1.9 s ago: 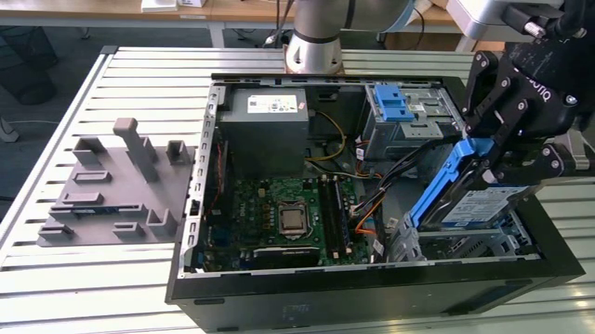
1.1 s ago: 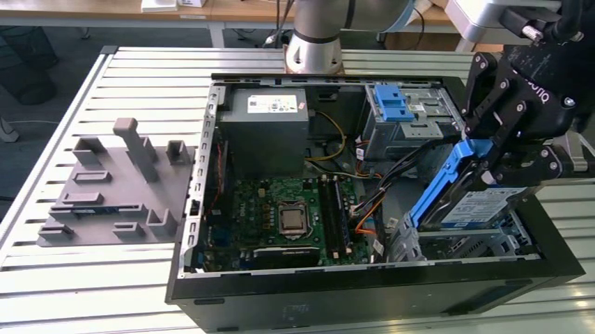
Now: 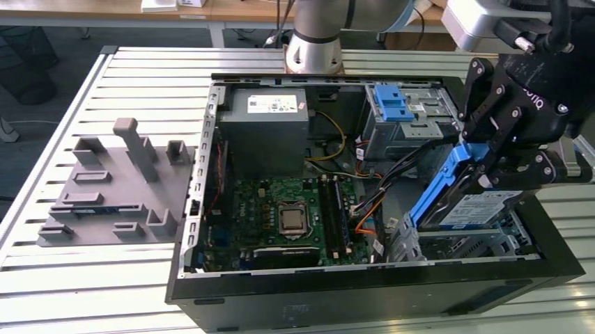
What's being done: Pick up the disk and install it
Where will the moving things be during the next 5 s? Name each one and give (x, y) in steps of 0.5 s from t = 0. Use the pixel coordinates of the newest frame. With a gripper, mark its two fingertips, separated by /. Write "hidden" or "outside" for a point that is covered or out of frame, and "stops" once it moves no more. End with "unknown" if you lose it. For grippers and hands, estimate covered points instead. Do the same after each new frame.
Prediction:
hard disk in blue caddy: (482, 191) (480, 193) (478, 195) (477, 196) (476, 197) (475, 199) (474, 200) (473, 202) (472, 204) stops
gripper: (459, 166)/(469, 188) (457, 168)/(467, 190) (456, 170)/(466, 192) (455, 172)/(464, 193) (454, 174)/(463, 195) (452, 176)/(462, 197) (451, 177)/(461, 199) (450, 179)/(459, 200) (449, 181)/(458, 202) stops

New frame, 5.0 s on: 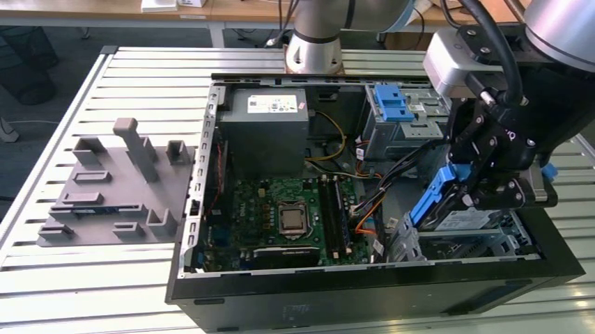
hard disk in blue caddy: (470, 207) (468, 208) (466, 210) (461, 216) (450, 228) (443, 236) (438, 241) stops
gripper: (447, 184)/(456, 205) (446, 185)/(454, 206) (445, 187)/(453, 208) (444, 188)/(452, 209) (443, 189)/(452, 210) (443, 186)/(453, 212) (443, 190)/(451, 210) (444, 199)/(446, 205) stops

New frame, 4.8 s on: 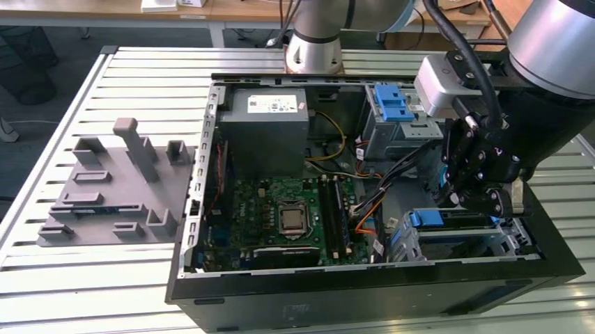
gripper: (444, 203)/(445, 203) (444, 203)/(445, 203) (451, 202)/(451, 203) (466, 202)/(466, 202) (474, 200)/(474, 201) (476, 196)/(477, 196) (474, 188)/(475, 189) (475, 188)/(475, 189) (473, 187)/(475, 192) stops

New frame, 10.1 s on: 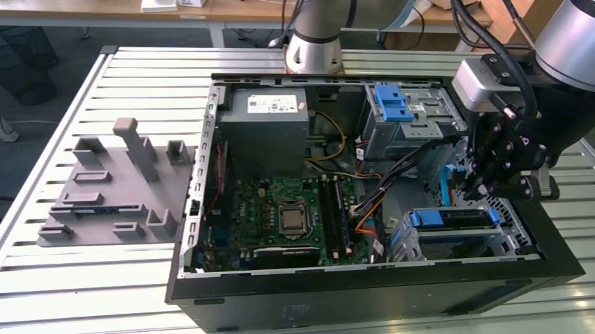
gripper: (470, 191)/(472, 196) (471, 191)/(473, 196) (471, 195)/(473, 200) (472, 199)/(474, 204) (472, 202)/(474, 207) (470, 204)/(472, 209) stops

